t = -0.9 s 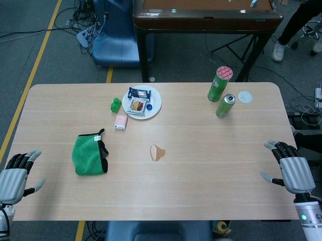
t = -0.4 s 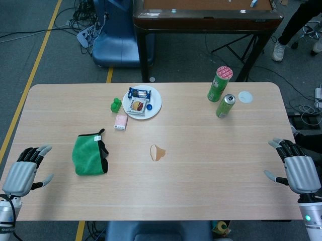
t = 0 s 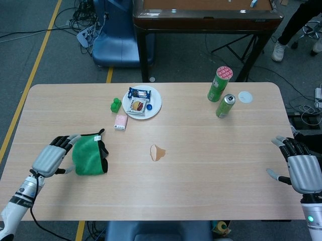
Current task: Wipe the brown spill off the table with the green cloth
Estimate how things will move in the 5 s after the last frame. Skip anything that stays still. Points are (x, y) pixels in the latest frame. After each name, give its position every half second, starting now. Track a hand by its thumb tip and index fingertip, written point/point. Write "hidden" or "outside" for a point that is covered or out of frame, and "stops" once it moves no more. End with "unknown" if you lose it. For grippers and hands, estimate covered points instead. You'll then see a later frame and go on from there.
green cloth with black trim: (90, 154) (90, 154) (90, 154) (91, 157) (99, 158) (121, 155) (141, 155) (149, 156) (148, 156) (151, 157) (152, 154)
left robot hand: (75, 165)/(80, 136) (90, 159)/(102, 133) (88, 160)/(99, 135) (88, 159)/(95, 144) (98, 156)/(103, 147) (120, 153)/(125, 143) (141, 152)/(146, 143) (149, 154)/(153, 144) (147, 154)/(152, 146) (150, 157)/(155, 148) (151, 153)/(155, 145)
right robot hand: (267, 170)/(272, 140) (272, 172)/(278, 142) (273, 172)/(279, 143) (274, 173)/(280, 143) (273, 173)/(280, 144) (275, 174)/(281, 144) stops

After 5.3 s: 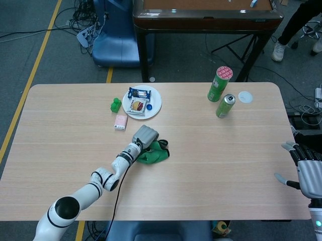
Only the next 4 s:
green cloth with black trim: (152, 152) (145, 146) (150, 151) (152, 156) (135, 149) (121, 144) stops
left robot hand: (152, 151)/(156, 143) (144, 144)/(148, 136) (149, 150)/(153, 142) (151, 155)/(156, 146) (130, 146)/(135, 137) (115, 141)/(121, 128) (113, 139)/(120, 114) (99, 133)/(100, 104) (70, 140)/(65, 109)
right robot hand: (275, 174)/(282, 145) (274, 174)/(281, 145) (274, 174)/(281, 145) (274, 174)/(280, 144) (270, 173)/(275, 143) (267, 172)/(273, 143) (269, 172)/(274, 143) (268, 171)/(272, 142) (265, 170)/(268, 140)

